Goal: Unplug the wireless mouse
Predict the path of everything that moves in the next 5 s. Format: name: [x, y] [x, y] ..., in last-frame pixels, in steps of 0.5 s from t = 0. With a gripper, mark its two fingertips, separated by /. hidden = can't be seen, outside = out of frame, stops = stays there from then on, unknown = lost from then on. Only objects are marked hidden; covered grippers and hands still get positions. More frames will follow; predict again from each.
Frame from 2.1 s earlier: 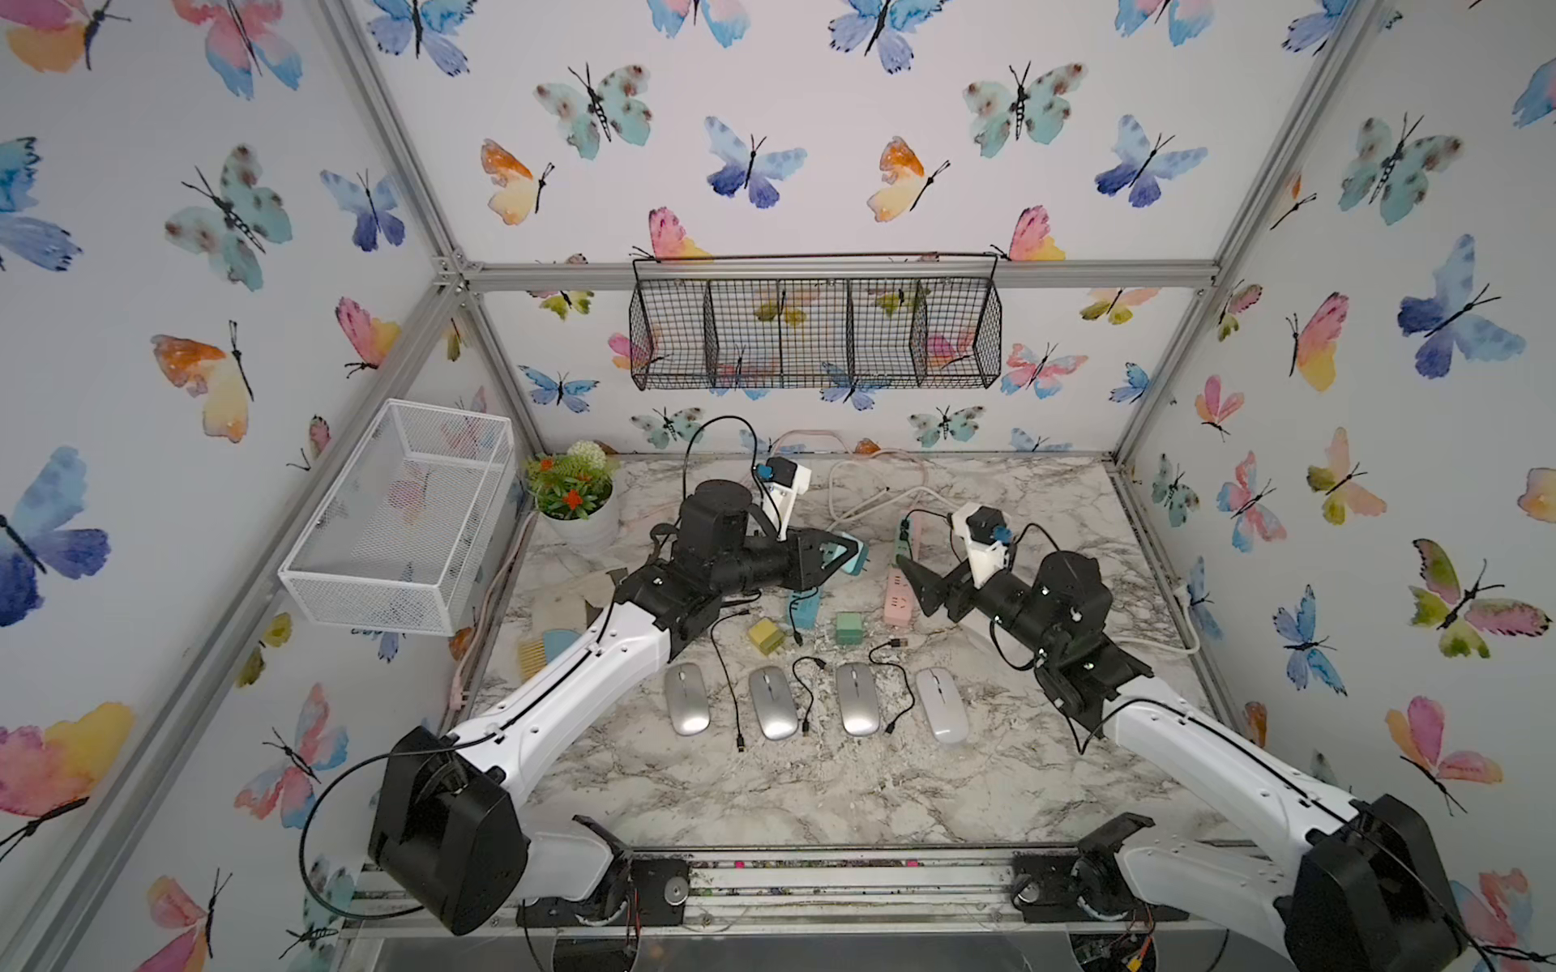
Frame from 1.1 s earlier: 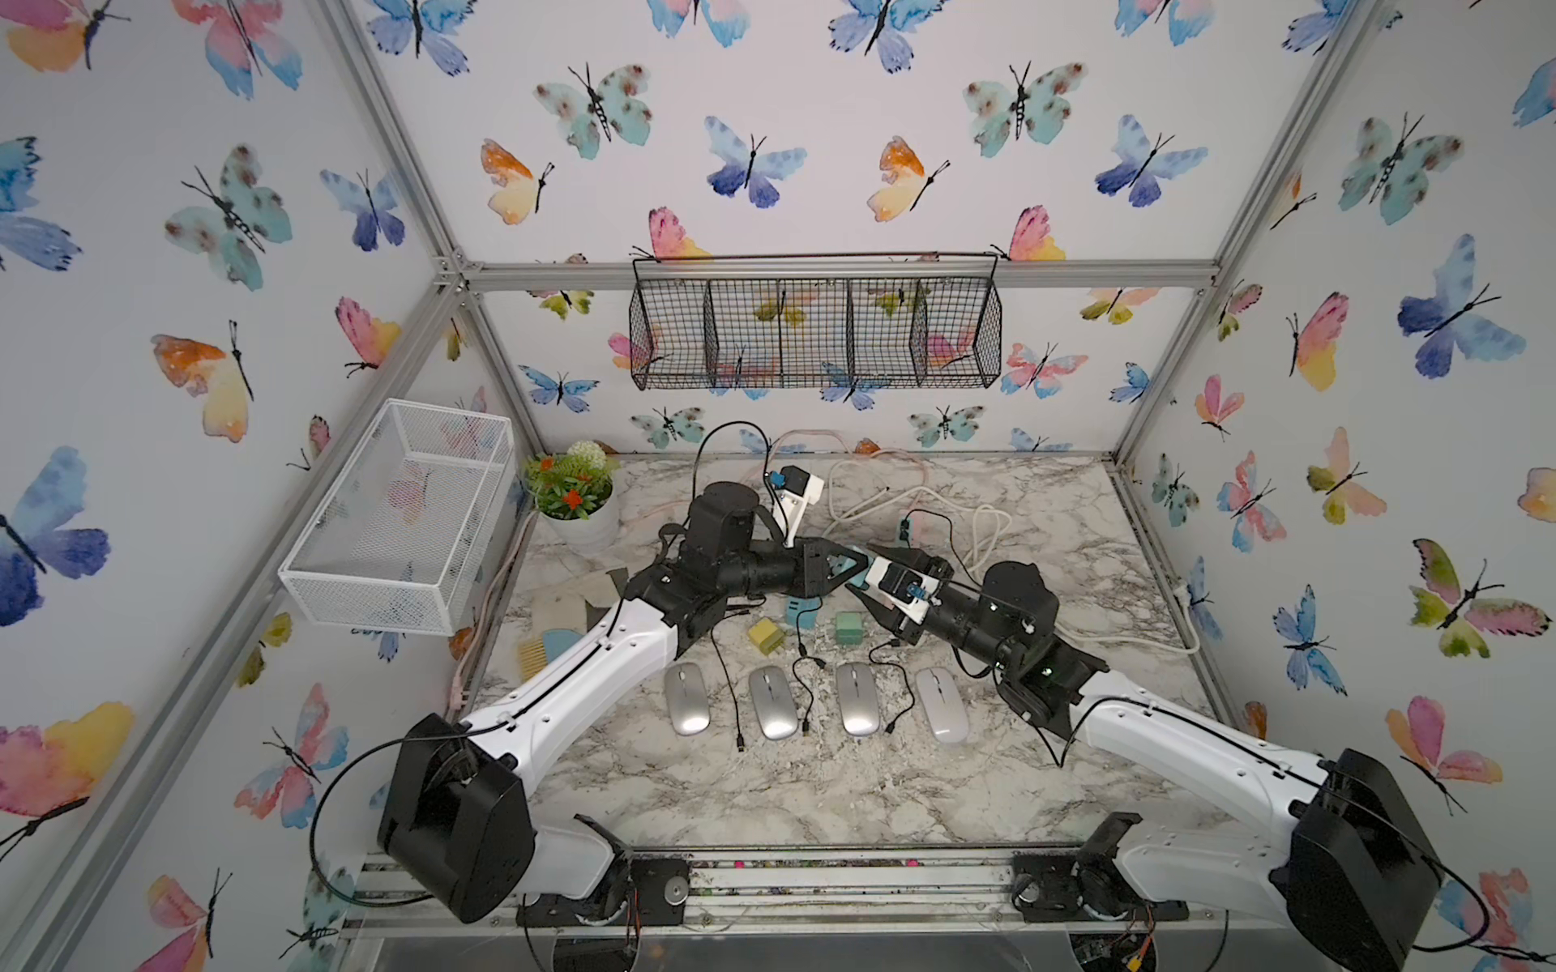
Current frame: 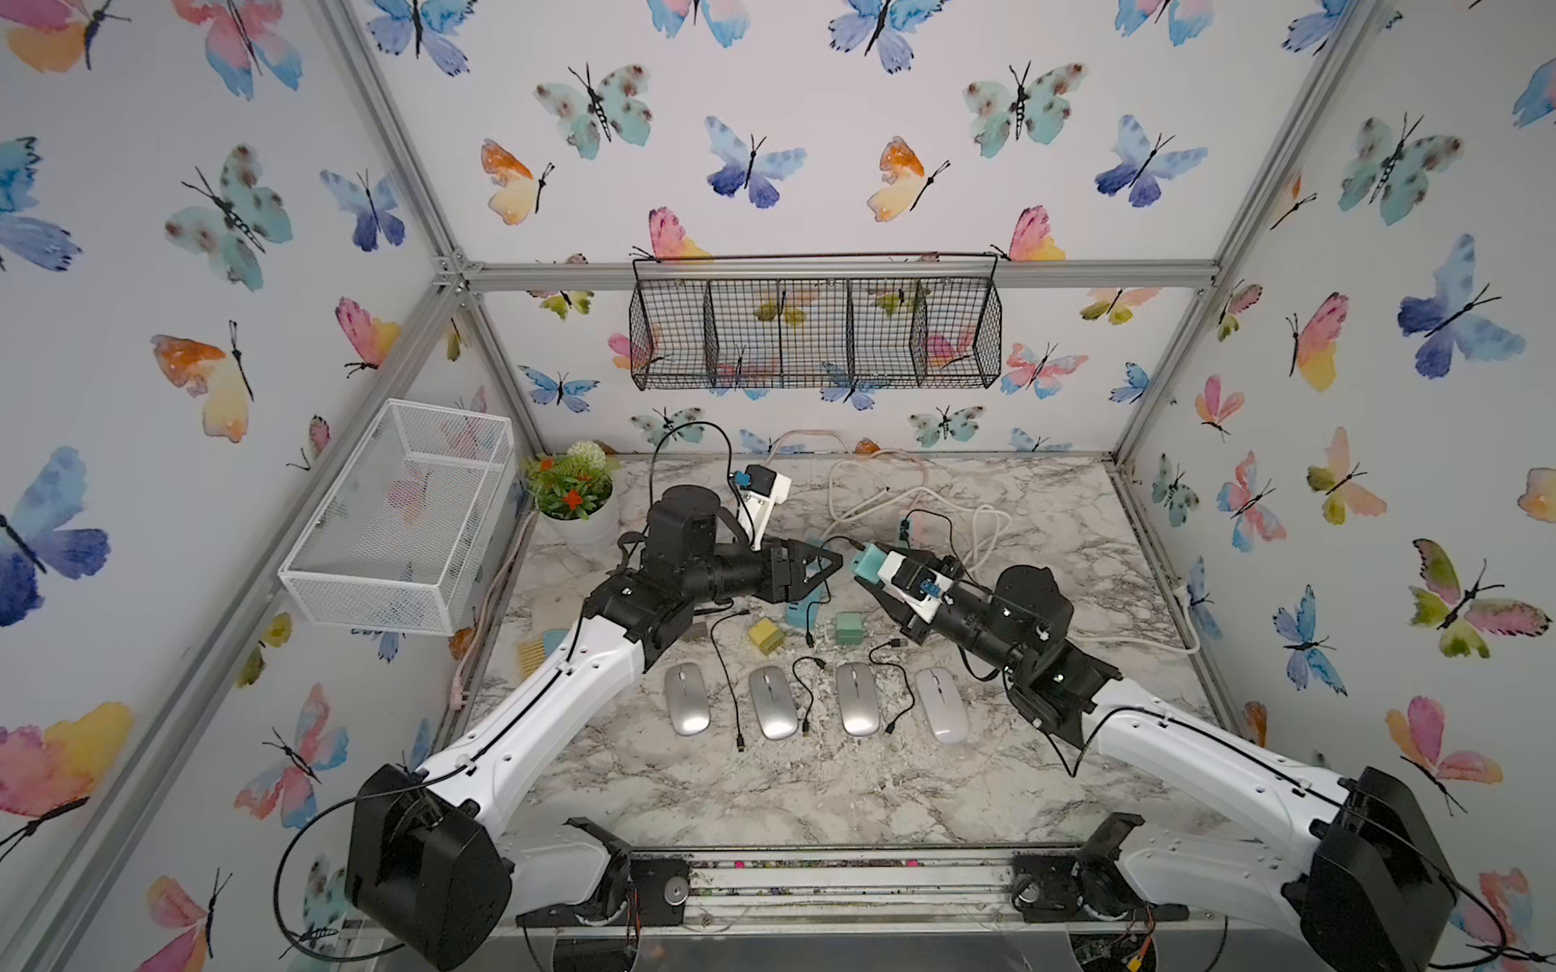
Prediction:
teal USB charger cube: [870, 564] [869, 574] [868, 578] [868, 578] [864, 583] [874, 593] hidden hidden hidden hidden [919, 639]
black USB cable: [812, 605] [816, 609] [817, 610] [817, 610] [811, 613] [787, 597] [776, 607] [791, 631] [784, 629] [788, 625] [829, 620]
robot's left gripper: [816, 555]/[841, 561] [825, 554]/[835, 557] [830, 556]/[832, 557] [830, 559]/[835, 561] [819, 560]/[821, 560] [787, 541]/[789, 541] [771, 540]/[773, 540] [802, 581]/[805, 581] [792, 580]/[795, 580] [791, 574]/[794, 574] [827, 565]/[829, 565]
robot's right gripper: [862, 577]/[880, 549] [860, 591]/[876, 563] [860, 594]/[876, 566] [861, 593]/[877, 565] [859, 595]/[875, 567] [873, 600]/[890, 574] [886, 621]/[908, 607] [915, 630]/[939, 626] [908, 629]/[934, 625] [898, 621]/[933, 610] [874, 644]/[892, 610]

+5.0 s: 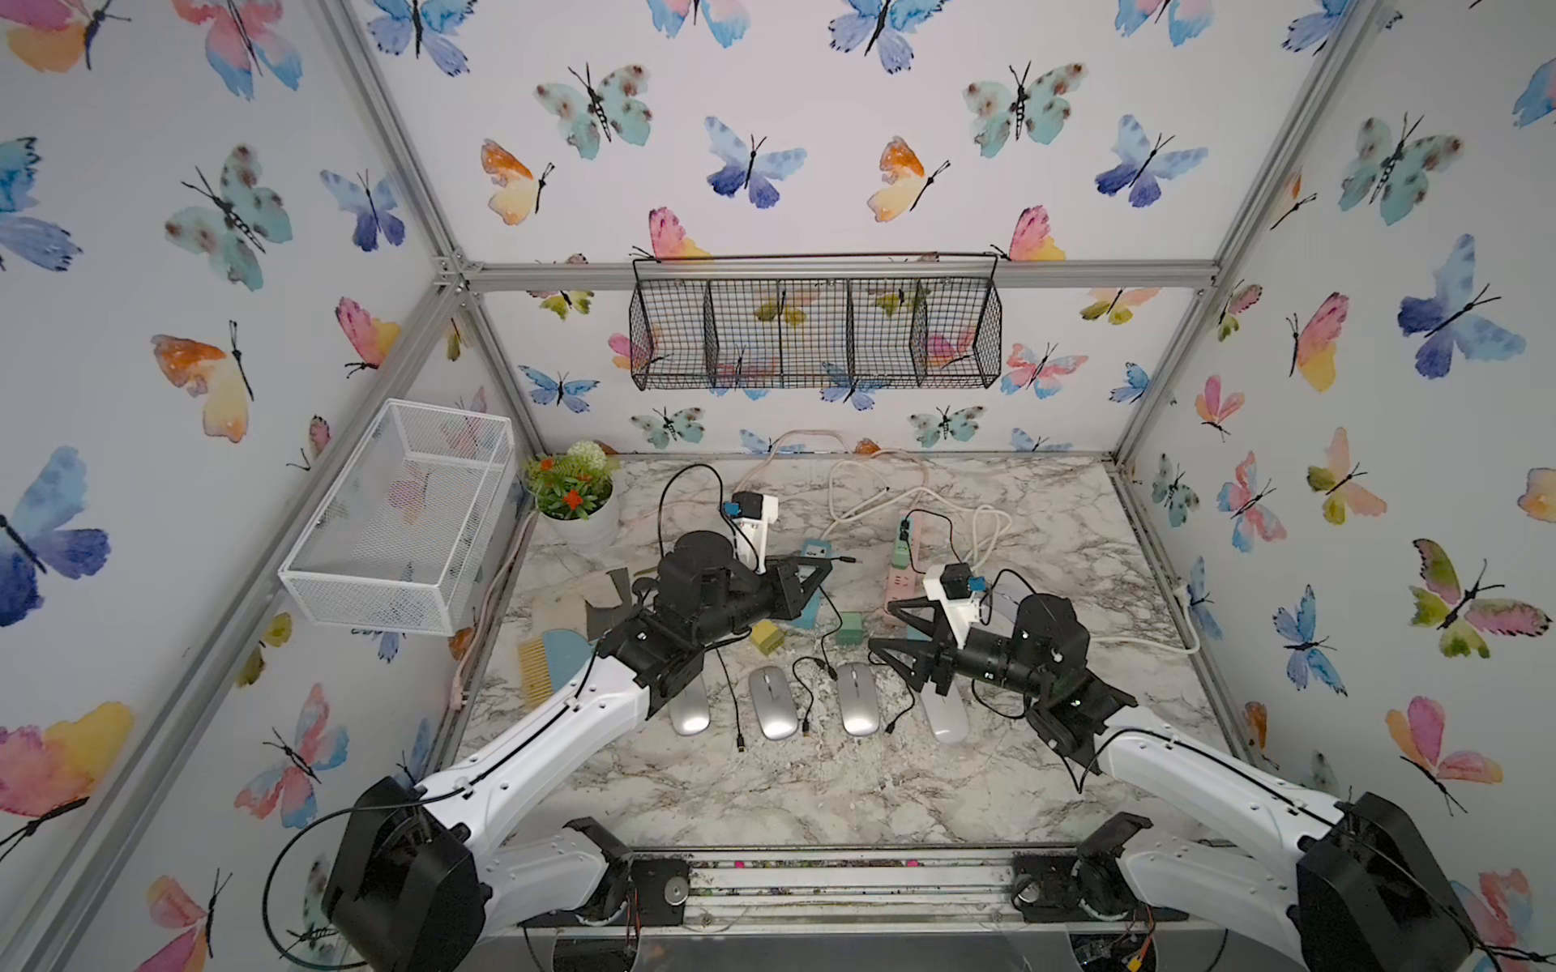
black USB cable: [829, 620] [839, 620] [834, 622] [853, 622] [922, 655] [976, 693] stops
robot's left gripper: [827, 565]/[829, 565] [836, 564]/[838, 563] [836, 568]/[838, 568] [793, 558]/[832, 557] [721, 542]/[775, 537] [719, 551]/[773, 544] [724, 561]/[777, 556] [775, 592]/[829, 595] [798, 605]/[852, 613] stops
robot's right gripper: [874, 644]/[892, 610] [849, 637]/[855, 610] [838, 622]/[839, 616] [858, 611]/[858, 610] [919, 627]/[920, 626] [967, 661]/[968, 660] [954, 668]/[976, 660] [978, 641]/[1011, 636] [967, 629]/[1010, 618] stops

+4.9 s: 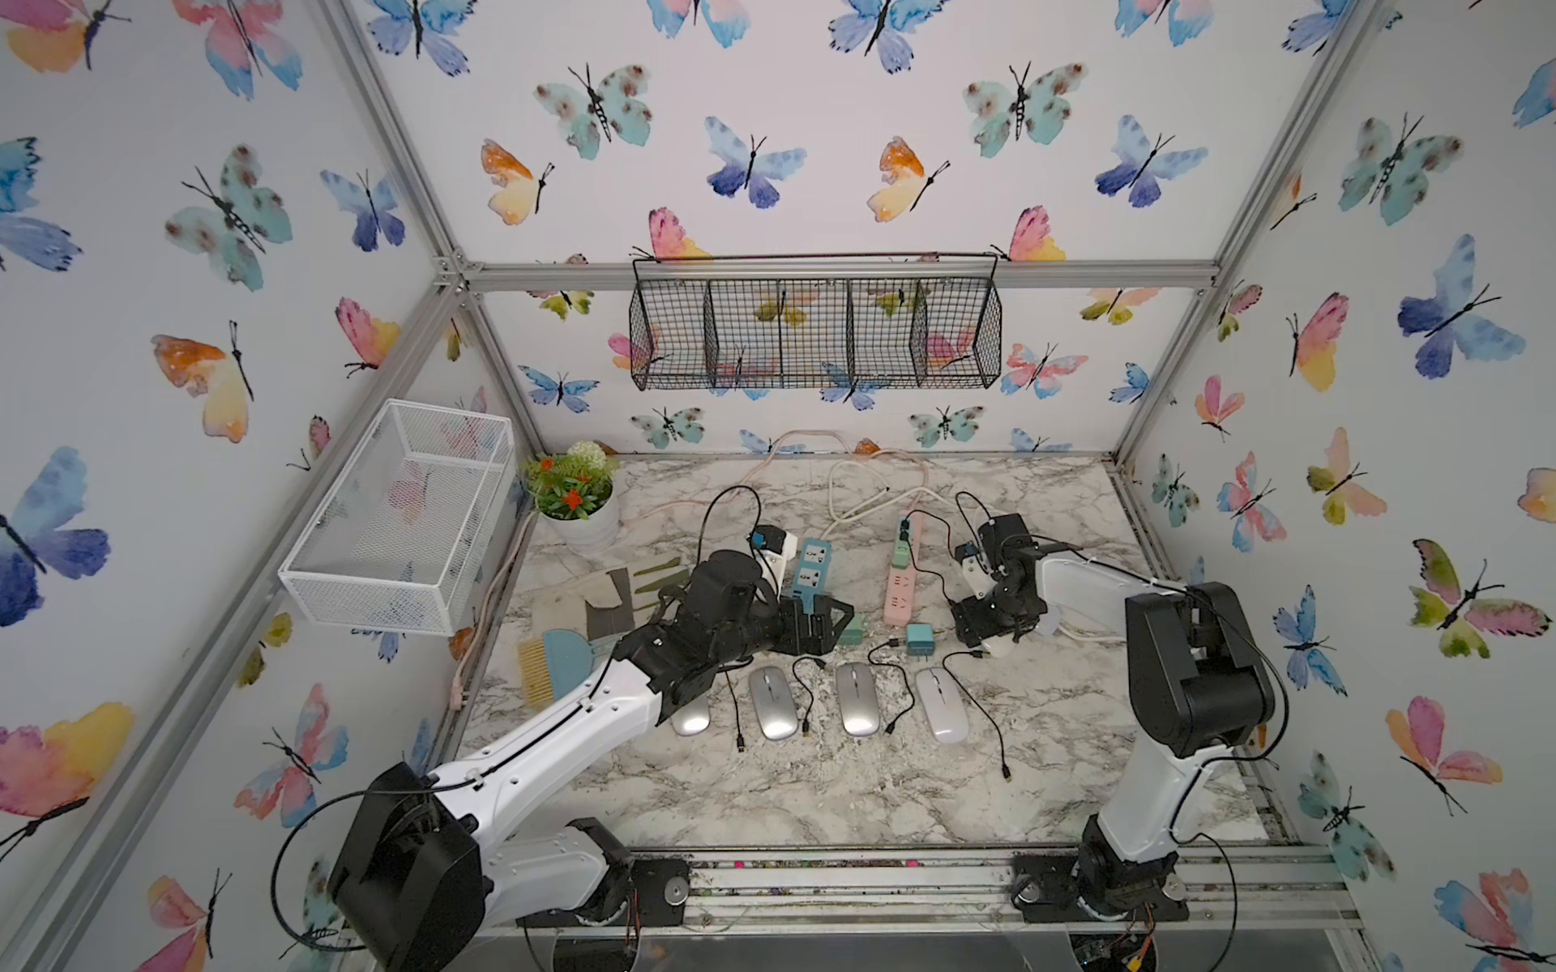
white wireless mouse: [992, 627] [983, 622] [974, 617] [958, 615] [949, 615] [948, 615] [948, 615] [951, 616] [964, 625] [984, 641] [1015, 670]
black USB cable: [936, 578] [937, 568] [938, 558] [934, 554] [928, 555] [926, 556] [925, 556] [916, 534] [906, 538] [897, 564] [895, 584]
robot's left gripper: [798, 606]/[853, 613] [798, 606]/[853, 613] [817, 602]/[863, 606] [877, 599]/[917, 605] [907, 586]/[942, 586] [926, 576]/[944, 575] [934, 575]/[940, 574] [935, 563]/[939, 563] [917, 523]/[921, 522] [899, 563]/[902, 563] [900, 590]/[903, 590]
robot's right gripper: [961, 634]/[999, 619] [973, 616]/[1002, 605] [964, 620]/[993, 610] [945, 630]/[969, 615] [939, 631]/[960, 614] [938, 631]/[958, 615] [939, 630]/[959, 614] [941, 625]/[963, 608] [946, 637]/[969, 624] [974, 624]/[1005, 622] [1000, 644]/[1035, 650]

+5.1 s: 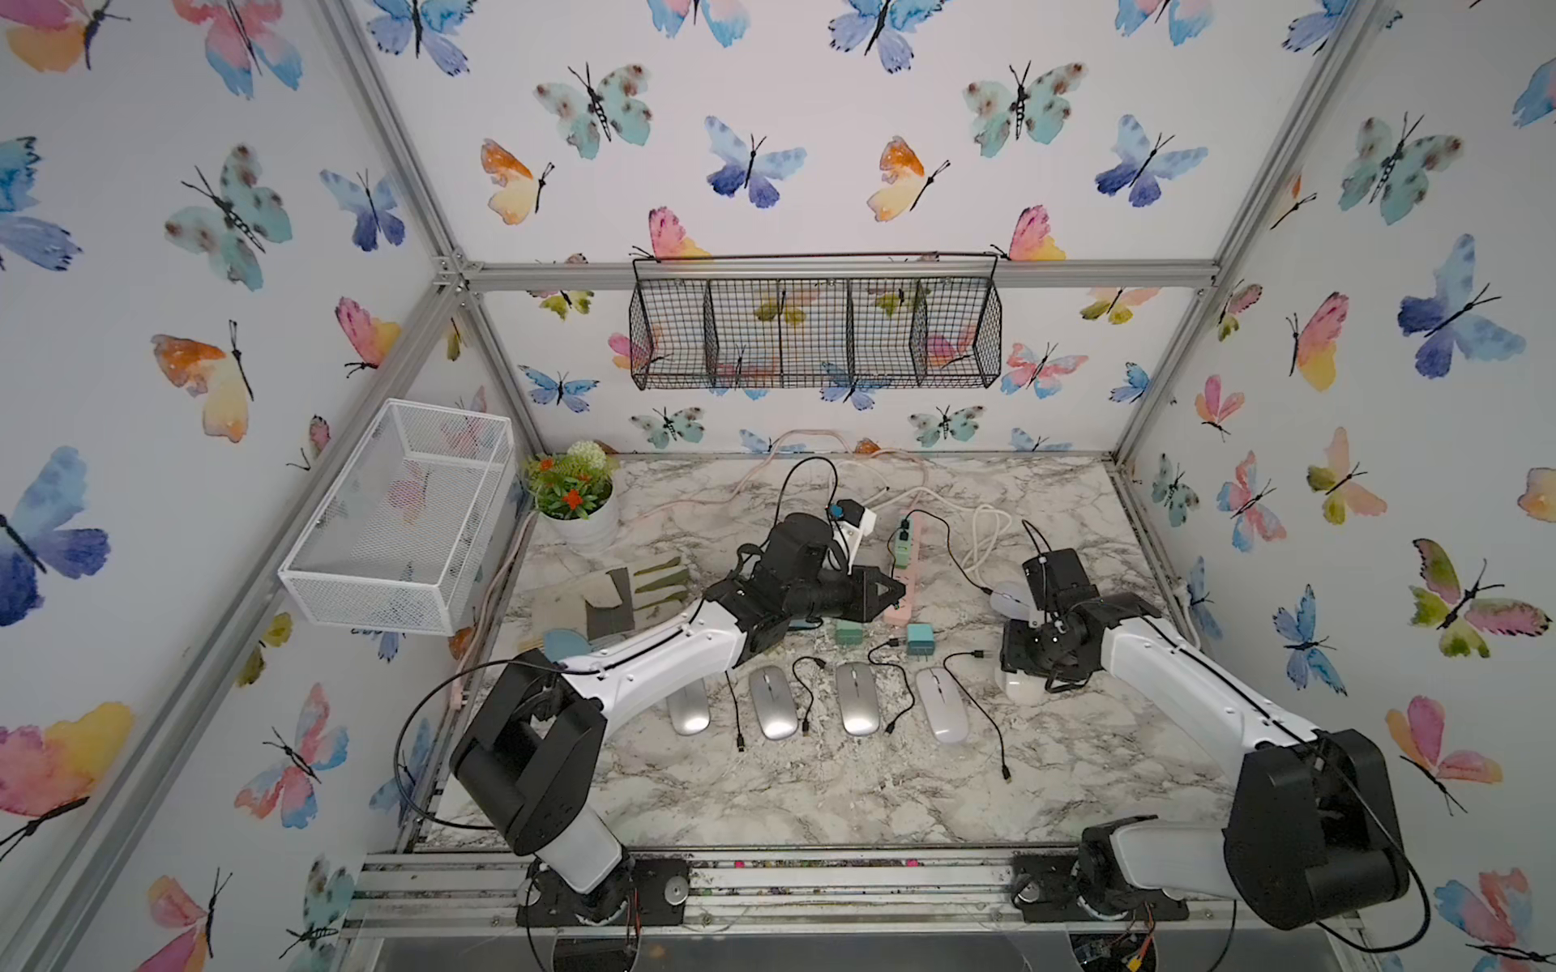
robot's left gripper: [900, 590]/[903, 591] [912, 598]/[915, 598] [913, 605]/[916, 605] [870, 622]/[889, 625] [859, 549]/[913, 559] [870, 538]/[913, 547] [886, 541]/[909, 546] stops
robot's right gripper: [1008, 655]/[1043, 661] [1016, 691]/[1052, 697] [1000, 673]/[1050, 682] [959, 613]/[1010, 622] [976, 597]/[1009, 607] [974, 599]/[1002, 608] [971, 603]/[996, 611] [947, 602]/[965, 610] [917, 580]/[930, 594] [899, 567]/[910, 582] [896, 566]/[903, 577]

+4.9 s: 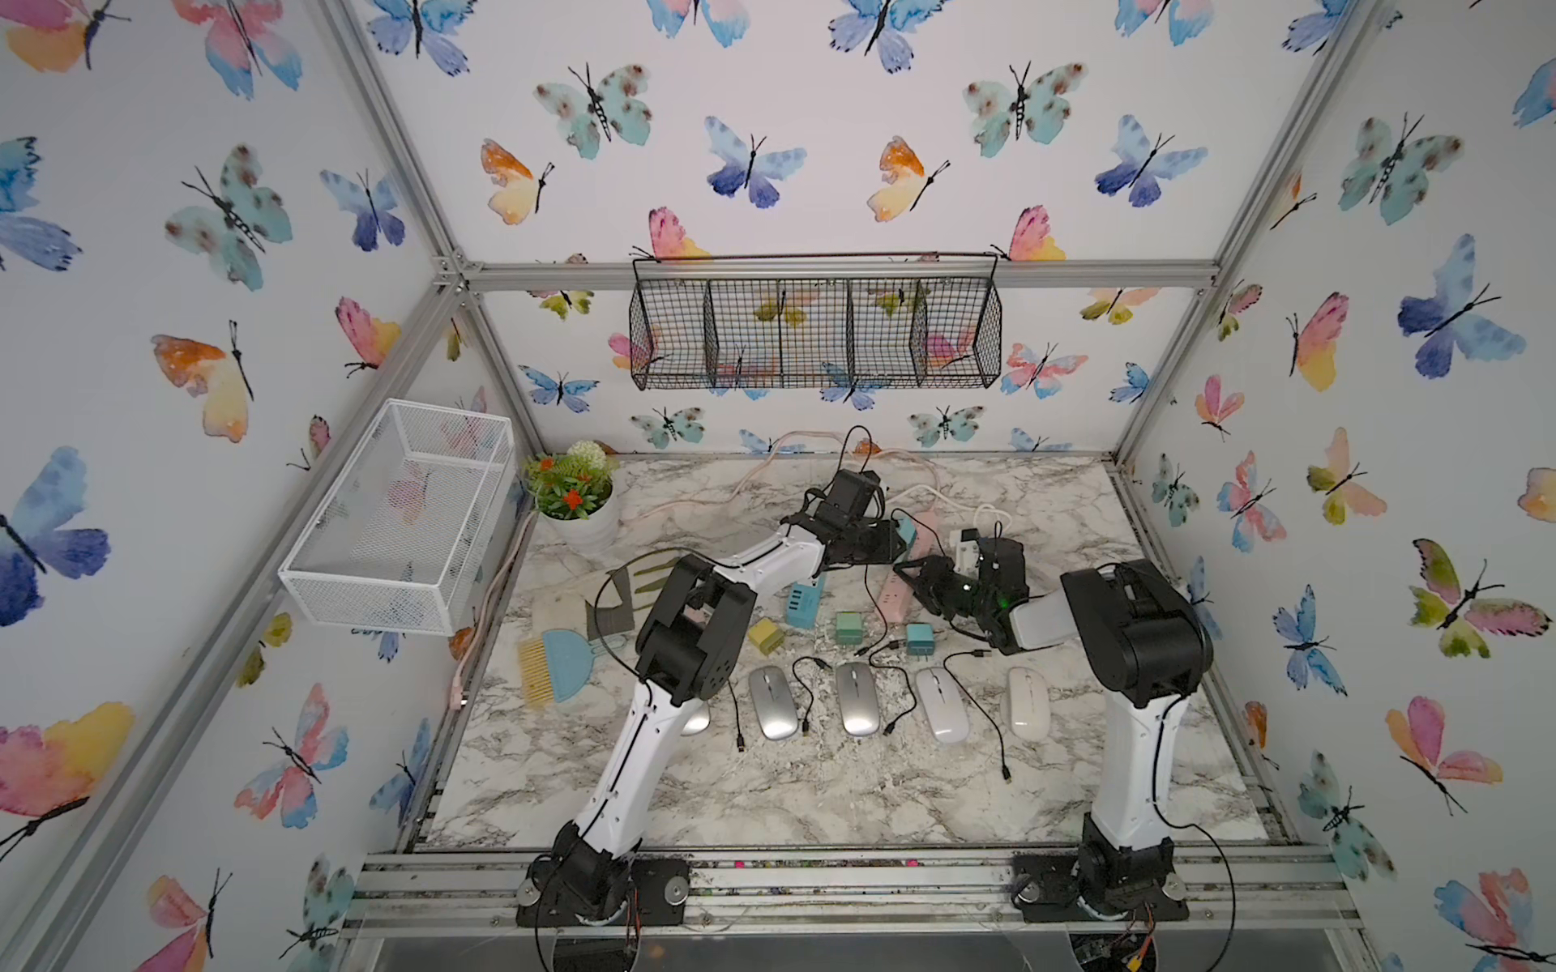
light green USB charger cube: [892, 542] [892, 542] [887, 544] [882, 533] [876, 522] [870, 510] [863, 518] [855, 526] [848, 533] stops
black USB cable: [875, 603] [875, 603] [868, 600] [860, 591] [852, 582] [844, 573] [830, 580] [816, 587] [804, 593] stops
robot's left gripper: [891, 547]/[903, 546] [890, 546]/[902, 545] [882, 546]/[894, 546] [873, 542]/[886, 542] [879, 533]/[892, 534] [868, 503]/[882, 505] [861, 514]/[875, 516] [851, 512]/[865, 515] [849, 528]/[860, 532] stops
robot's right gripper: [896, 565]/[903, 577] [897, 568]/[902, 577] [894, 571]/[899, 580] [893, 573]/[898, 582] [895, 565]/[903, 579] [904, 568]/[914, 582] [914, 576]/[925, 589] [936, 537]/[964, 536] [881, 564]/[923, 511] [853, 552]/[882, 507] [843, 557]/[864, 522]

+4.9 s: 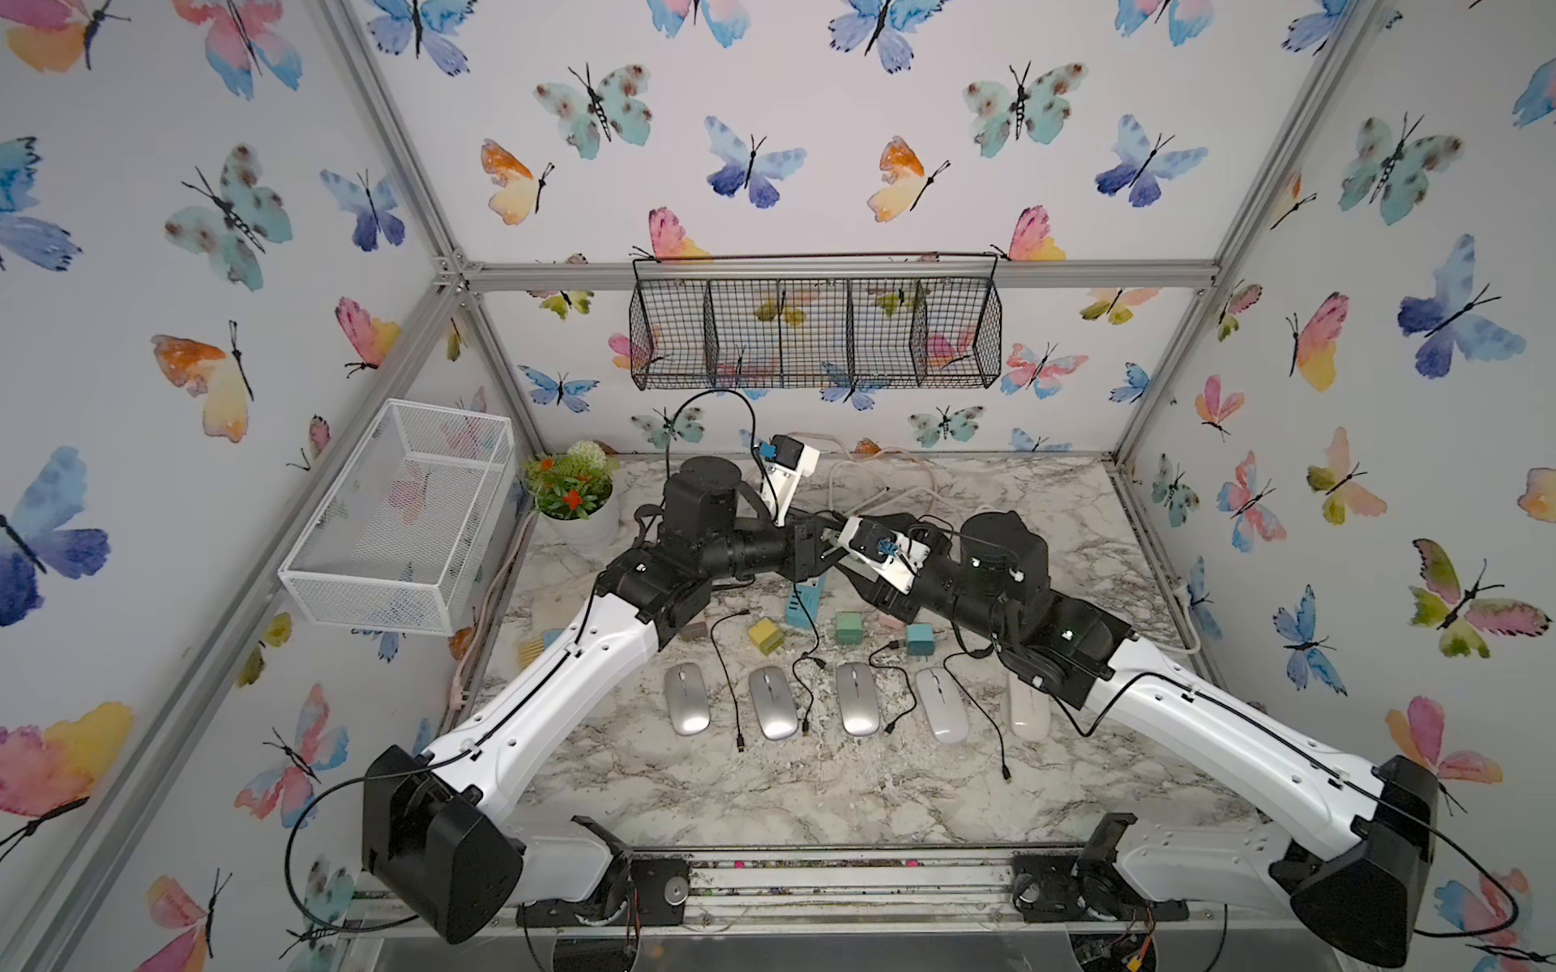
light green USB charger cube: [841, 539] [841, 539] [866, 544] [869, 551] [883, 567] [945, 590] hidden hidden hidden hidden hidden
black USB cable: [802, 595] [802, 595] [805, 581] [808, 583] [773, 557] [753, 548] [772, 569] [800, 594] [819, 596] [835, 591] [845, 589]
robot's left gripper: [850, 531]/[861, 535] [844, 530]/[867, 537] [806, 517]/[841, 531] [822, 534]/[838, 545] [797, 526]/[799, 527] [760, 510]/[762, 510] [768, 530]/[771, 531] [804, 548]/[806, 549] [815, 553]/[817, 554] [833, 541]/[835, 541] [851, 539]/[853, 539]
robot's right gripper: [841, 561]/[866, 520] [846, 553]/[864, 524] [860, 557]/[882, 532] [864, 561]/[885, 533] [867, 577]/[887, 550] [915, 584]/[941, 569] [1052, 631]/[1077, 645] [1038, 649]/[1062, 663] [1007, 632]/[1063, 660] [921, 603]/[970, 594] [850, 593]/[884, 564]

